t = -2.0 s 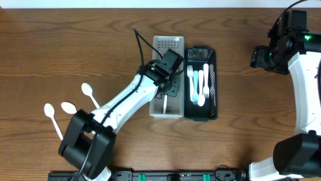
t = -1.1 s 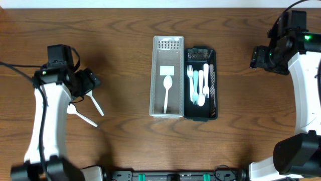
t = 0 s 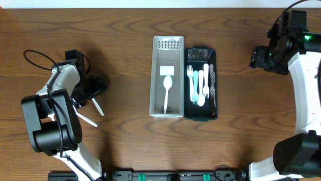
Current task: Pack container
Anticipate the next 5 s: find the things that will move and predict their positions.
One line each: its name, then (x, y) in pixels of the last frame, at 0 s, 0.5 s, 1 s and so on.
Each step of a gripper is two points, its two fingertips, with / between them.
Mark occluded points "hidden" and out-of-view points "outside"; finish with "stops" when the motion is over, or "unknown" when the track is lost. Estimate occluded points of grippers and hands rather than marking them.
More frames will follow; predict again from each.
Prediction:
white plastic spoon: (93, 99) (93, 99) (93, 99) (104, 88) (152, 83) (166, 90) (166, 94) stops
robot's left gripper: (84, 105)/(103, 92) (89, 104)/(99, 98) (93, 102)/(95, 101) (105, 84)/(105, 83) (163, 79)/(163, 79) (163, 88)/(170, 91) (111, 79)/(135, 78) (50, 108)/(72, 88) (65, 120)/(82, 101) (73, 122)/(89, 104) (77, 117)/(86, 108)

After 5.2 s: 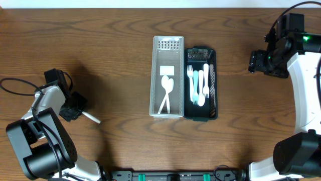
white plastic spoon: (82, 112) (83, 113) (104, 97) (151, 78) (166, 92) (165, 95) stops
robot's left gripper: (80, 114)/(83, 110) (82, 114)/(83, 113) (94, 92)/(95, 92) (153, 71)/(153, 71) (162, 85)/(168, 86) (129, 72)/(148, 73) (37, 103)/(60, 84) (40, 122)/(57, 102) (47, 121)/(65, 104) (52, 124)/(69, 108) (57, 119)/(61, 114)

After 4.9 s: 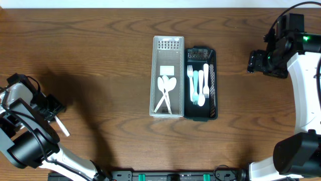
white plastic spoon: (57, 119) (59, 117) (77, 102) (126, 81) (166, 76) (168, 79) stops
robot's left gripper: (55, 120)/(63, 113) (59, 117)/(59, 116) (74, 95)/(74, 95) (142, 60)/(143, 60) (170, 77)/(170, 77) (160, 75)/(172, 78) (94, 37)/(123, 34) (65, 42)/(94, 35) (60, 84)/(92, 76) (75, 125)/(103, 120) (76, 134)/(103, 129)
robot's right gripper: (248, 68)/(268, 72) (248, 67)/(268, 72) (248, 67)/(268, 71) (248, 67)/(268, 71) (248, 67)/(268, 72) (248, 67)/(268, 72) (235, 39)/(262, 41) (234, 37)/(261, 36) (248, 70)/(280, 70) (240, 113)/(269, 114) (238, 127)/(266, 128)

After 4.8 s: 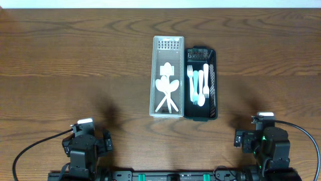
robot's left gripper: (76, 134)/(103, 129) (76, 134)/(103, 129) (76, 134)/(103, 129) (76, 134)/(103, 129) (76, 134)/(103, 129) (76, 134)/(103, 129) (73, 135)/(100, 128) (84, 101)/(112, 102) (90, 101)/(117, 103) stops
robot's right gripper: (238, 125)/(266, 126) (238, 127)/(266, 128) (237, 125)/(265, 125) (236, 97)/(265, 95) (230, 101)/(257, 99) stops

